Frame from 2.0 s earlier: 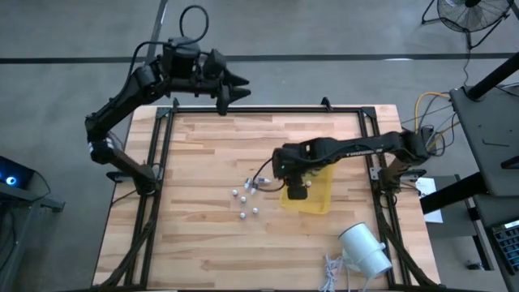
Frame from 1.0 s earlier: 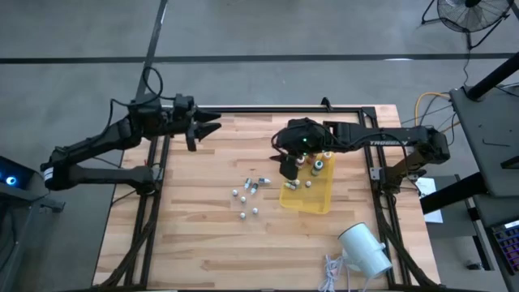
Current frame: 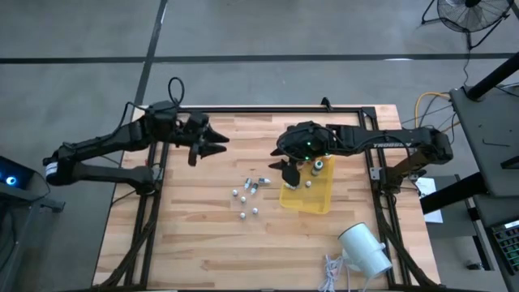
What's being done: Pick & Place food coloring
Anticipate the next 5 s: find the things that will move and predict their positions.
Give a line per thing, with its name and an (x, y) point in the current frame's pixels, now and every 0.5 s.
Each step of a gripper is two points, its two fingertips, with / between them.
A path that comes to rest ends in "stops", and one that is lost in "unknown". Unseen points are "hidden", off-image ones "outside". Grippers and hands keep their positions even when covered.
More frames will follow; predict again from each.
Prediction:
robot's left gripper: (229, 141)/(228, 148) (228, 157)/(227, 165) (231, 172)/(231, 181) (235, 179)/(235, 188) (237, 189)/(237, 198) (237, 189)/(236, 198) (236, 187)/(235, 196) (237, 186)/(237, 195) (236, 188)/(236, 196) (236, 191)/(236, 195) (238, 189)/(238, 191)
robot's right gripper: (269, 166)/(271, 156) (278, 168)/(280, 158) (280, 168)/(280, 158) (283, 169)/(284, 159) (290, 170)/(290, 159) (298, 164)/(299, 153) (303, 163)/(304, 152) stops

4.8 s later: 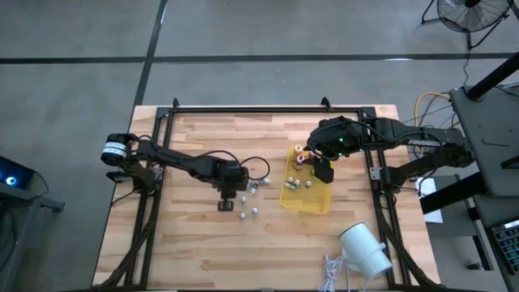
robot's left gripper: (236, 191)/(235, 194) (252, 181)/(251, 184) (273, 174)/(272, 177) (291, 180)/(291, 183) (293, 184)/(293, 187) (289, 189)/(288, 192) stops
robot's right gripper: (303, 162)/(304, 151) (310, 156)/(311, 145) (329, 142)/(332, 131) (334, 140)/(339, 130) stops

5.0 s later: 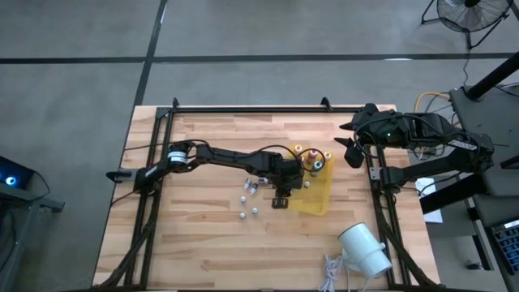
robot's left gripper: (290, 191)/(290, 194) (290, 190)/(290, 195) (290, 186)/(289, 192) (287, 178)/(287, 184) (277, 178)/(277, 185) (260, 181)/(261, 188) (234, 190)/(234, 196) (227, 210)/(227, 216) (233, 206)/(232, 212) (235, 207)/(234, 213) (239, 211)/(239, 217)

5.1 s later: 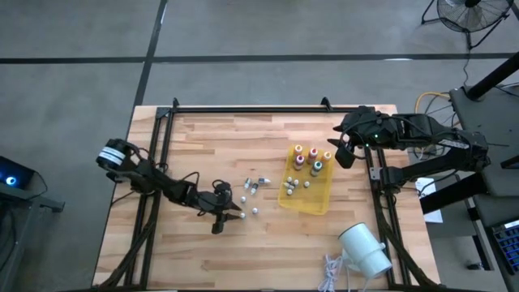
small white-capped food coloring bottle: (242, 216) (242, 216) (245, 212) (248, 206) (254, 191) (260, 173) (266, 155) (268, 154) (268, 159) stops
robot's left gripper: (241, 212)/(240, 218) (246, 215)/(246, 220) (246, 216)/(246, 220) (250, 211)/(249, 214) (254, 186)/(254, 189) (265, 151)/(265, 154) (270, 153)/(269, 156) (273, 163)/(272, 165) (272, 165)/(270, 168) stops
robot's right gripper: (328, 140)/(333, 130) (328, 140)/(333, 130) (328, 140)/(333, 130) (328, 140)/(333, 130) (330, 137)/(333, 126) (327, 140)/(327, 127) (315, 145)/(312, 131) (295, 161)/(289, 148) (280, 163)/(274, 150) (276, 165)/(269, 153) (272, 166)/(266, 155)

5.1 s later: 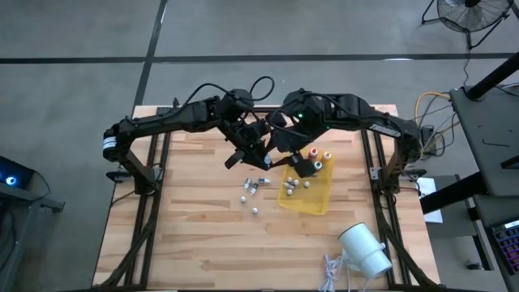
small white-capped food coloring bottle: (268, 161) (268, 161) (267, 162) (269, 163) (273, 166) (284, 172) (296, 179) (308, 184) (313, 184) stops
robot's left gripper: (271, 167)/(269, 170) (271, 167)/(269, 170) (271, 167)/(269, 169) (271, 167)/(269, 169) (274, 161)/(268, 168) (268, 155)/(264, 162) (265, 155)/(261, 162) (264, 152)/(261, 160) (265, 146)/(263, 155) (265, 142)/(263, 151) (265, 141)/(263, 149)
robot's right gripper: (271, 167)/(264, 155) (270, 167)/(265, 158) (269, 165)/(267, 162) (270, 165)/(268, 162) (272, 167)/(270, 164) (285, 170)/(284, 168) (298, 177)/(297, 174) (308, 181)/(308, 178) (313, 180)/(313, 178) (315, 182)/(315, 180) (316, 183)/(317, 181)

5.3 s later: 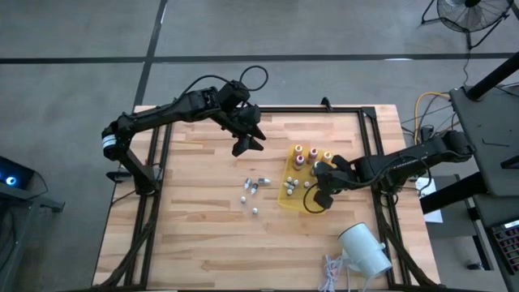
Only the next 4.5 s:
robot's left gripper: (264, 140)/(264, 149) (265, 140)/(264, 149) (265, 140)/(264, 148) (266, 139)/(265, 147) (266, 139)/(265, 147) (266, 139)/(265, 147) (259, 144)/(259, 152) (253, 157)/(253, 157) (245, 164)/(245, 164) (234, 189)/(234, 189)
robot's right gripper: (317, 184)/(318, 182) (314, 183)/(316, 181) (316, 183)/(317, 181) (313, 185)/(314, 183) (312, 186)/(314, 183) (311, 187)/(314, 181) (305, 189)/(309, 181) (301, 186)/(304, 179) (297, 186)/(300, 179) (296, 186)/(299, 178)

